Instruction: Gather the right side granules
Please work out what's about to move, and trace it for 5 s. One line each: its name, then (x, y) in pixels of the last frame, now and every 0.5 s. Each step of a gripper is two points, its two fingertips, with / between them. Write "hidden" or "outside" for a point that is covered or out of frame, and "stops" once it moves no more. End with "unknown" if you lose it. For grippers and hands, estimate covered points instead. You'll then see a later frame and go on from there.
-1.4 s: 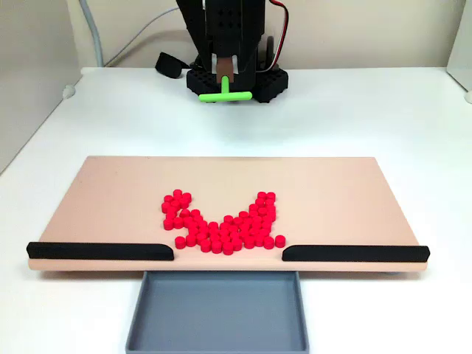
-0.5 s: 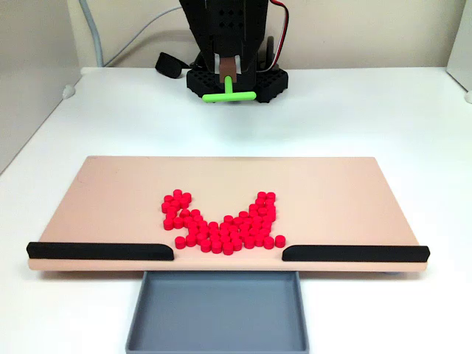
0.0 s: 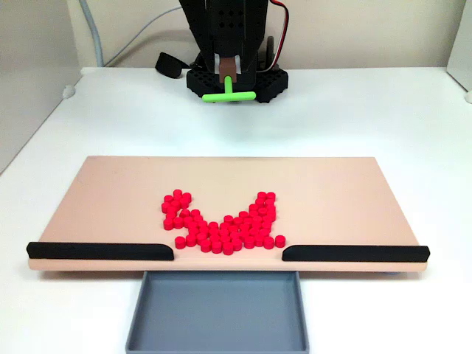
green T-shaped pusher with brown handle: (229, 80) (229, 79) (230, 79) (228, 81) (215, 90) (198, 90) (154, 97) (142, 91) (124, 106) (120, 129) (111, 145)
gripper: (217, 68)/(227, 68) (216, 67)/(226, 67) (218, 67)/(228, 67) (215, 68)/(225, 68) (204, 76)/(214, 76) (183, 76)/(193, 76) (133, 84)/(143, 82) (114, 82)/(122, 79) (94, 100)/(102, 96) (91, 124)/(98, 120) (77, 144)/(84, 139)

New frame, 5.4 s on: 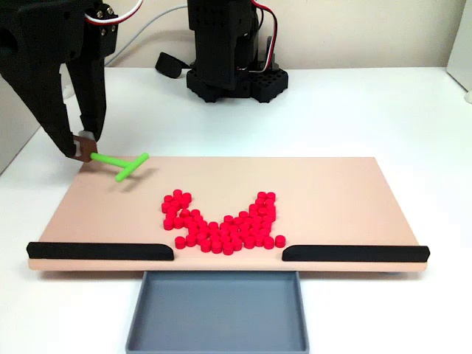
green T-shaped pusher with brown handle: (107, 158) (117, 176) (122, 181) (129, 185) (137, 188) (141, 191) (142, 193) (146, 196) (151, 197) (154, 197) (161, 199)
gripper: (76, 154)/(83, 150) (85, 171)/(92, 166) (90, 178)/(97, 172) (97, 183)/(104, 177) (106, 185)/(112, 179) (107, 189)/(113, 183) (109, 190)/(115, 184) (111, 194)/(117, 188) (118, 196)/(123, 190) (120, 197)/(126, 191) (129, 199)/(134, 192)

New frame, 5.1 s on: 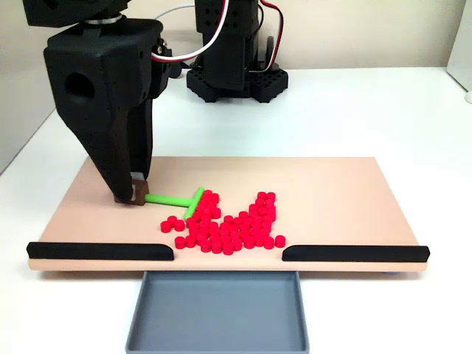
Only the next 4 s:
green T-shaped pusher with brown handle: (162, 199) (163, 197) (145, 181) (151, 137) (190, 100) (218, 90) (226, 89) (224, 88) (221, 87)
gripper: (130, 199)/(135, 193) (134, 200)/(139, 194) (121, 189)/(127, 183) (109, 123)/(120, 121) (188, 83)/(199, 83) (203, 81)/(214, 82) (216, 74)/(226, 74) (213, 75)/(223, 75) (209, 75)/(219, 75)

